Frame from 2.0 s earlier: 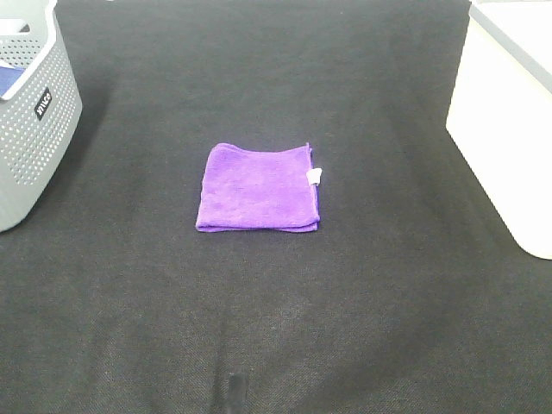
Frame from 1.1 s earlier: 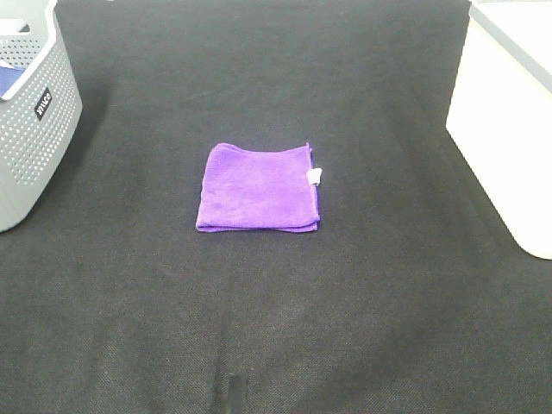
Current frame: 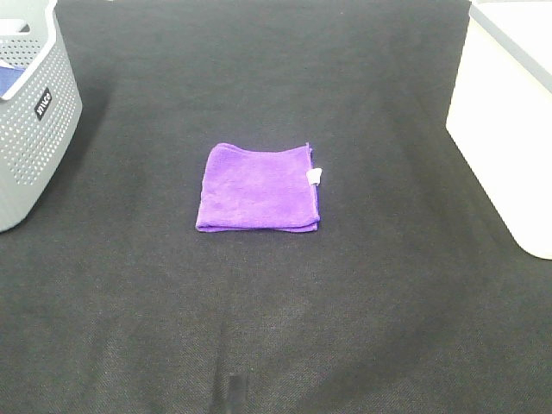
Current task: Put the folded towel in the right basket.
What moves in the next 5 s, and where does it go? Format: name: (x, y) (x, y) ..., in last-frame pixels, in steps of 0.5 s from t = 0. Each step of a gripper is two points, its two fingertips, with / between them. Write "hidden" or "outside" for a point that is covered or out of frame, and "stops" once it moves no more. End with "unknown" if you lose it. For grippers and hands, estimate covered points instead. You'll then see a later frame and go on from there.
folded purple towel: (259, 189) (259, 189) (259, 189) (259, 189) (259, 189) (259, 189) (259, 189) (259, 189) (258, 189) (253, 190) (275, 174)
black robot gripper: outside outside outside outside outside outside (295, 133)/(363, 158) (281, 164)/(339, 184) (267, 172)/(323, 191) (238, 175)/(279, 188) (247, 191)/(253, 193)

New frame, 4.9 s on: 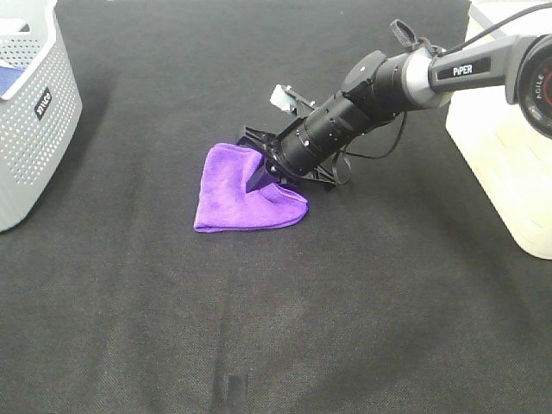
folded purple towel: (248, 190) (347, 130) (445, 71) (536, 16) hidden hidden hidden hidden hidden hidden hidden

